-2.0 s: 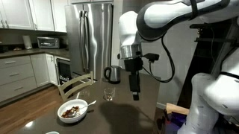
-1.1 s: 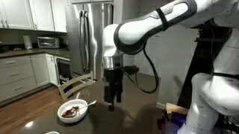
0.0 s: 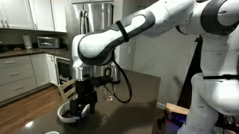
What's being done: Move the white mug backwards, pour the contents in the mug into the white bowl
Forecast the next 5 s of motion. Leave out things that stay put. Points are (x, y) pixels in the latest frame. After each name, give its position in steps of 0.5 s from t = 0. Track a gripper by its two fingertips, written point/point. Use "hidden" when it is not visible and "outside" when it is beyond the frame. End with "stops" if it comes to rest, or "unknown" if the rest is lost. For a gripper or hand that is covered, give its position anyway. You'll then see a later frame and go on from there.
gripper: (93, 114)/(80, 124) (78, 115)/(65, 129) (63, 118)/outside (51, 124)/outside outside outside outside (42, 127)/outside (43, 130)/outside (43, 133)/outside outside

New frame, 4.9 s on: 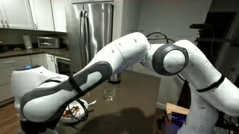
white mug: (49, 133) (52, 133) (58, 133) (64, 133) (74, 133) (86, 133) stops
gripper: outside outside (54, 133)/outside outside outside (81, 131)/outside (91, 121)/(92, 133) (95, 120)/(96, 132) (96, 121)/(95, 133) (96, 124)/outside (101, 129)/outside

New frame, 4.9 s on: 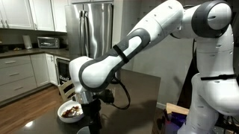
white mug: (87, 133) (87, 133) (87, 133) (87, 133) (87, 133) (87, 133) (87, 132) (88, 131) (89, 130) (91, 128) (92, 126)
brown food pieces: hidden hidden hidden hidden hidden hidden (87, 133) (87, 133) (88, 130) (90, 128) (90, 126)
gripper: (100, 129)/outside outside outside outside outside outside outside outside (106, 133)/outside (107, 129)/(106, 132) (108, 129)/(107, 132)

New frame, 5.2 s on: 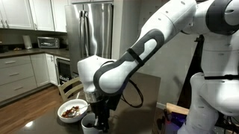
white mug: (91, 125) (87, 123) (82, 123) (77, 123) (72, 123) (67, 119) (63, 115) (61, 109) (59, 105) (60, 106) (62, 103)
brown food pieces: (90, 126) (86, 123) hidden hidden hidden hidden hidden hidden hidden hidden hidden
gripper: (107, 129)/(106, 131) (104, 125)/(103, 128) (97, 125)/(95, 127) (91, 129)/(89, 131) (89, 127)/(87, 129) (80, 122)/(78, 123) (77, 122)/(75, 122) (75, 117)/(72, 117) (71, 114)/(69, 113) stops

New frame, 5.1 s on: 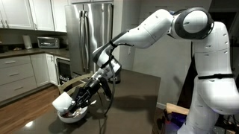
white mug: (63, 102) (67, 100) (65, 100) (62, 100) (59, 102) (56, 103) (56, 95) (57, 87) (55, 87) (55, 89) (57, 93)
gripper: (71, 113)/(70, 111) (75, 110)/(74, 108) (72, 111)/(71, 109) (69, 111)/(68, 108) (67, 112)/(66, 109) (63, 115)/(62, 112) (61, 104)/(60, 101) (61, 96)/(60, 94) (60, 96)/(59, 93) (59, 99)/(59, 96) (61, 104)/(61, 101)

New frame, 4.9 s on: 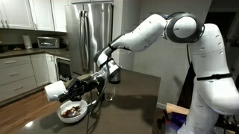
white mug: (56, 91) (58, 97) (59, 96) (59, 93) (59, 90) (60, 87) (60, 85) (60, 84) (60, 84) (58, 85) (58, 86)
gripper: (60, 101)/(60, 99) (62, 108)/(62, 105) (61, 106)/(61, 103) (61, 103)/(61, 100) (62, 99)/(62, 96) (63, 94)/(63, 91) (63, 91)/(64, 87) (63, 91)/(64, 87) (63, 90)/(63, 87) (61, 91)/(61, 88) (61, 93)/(62, 89)

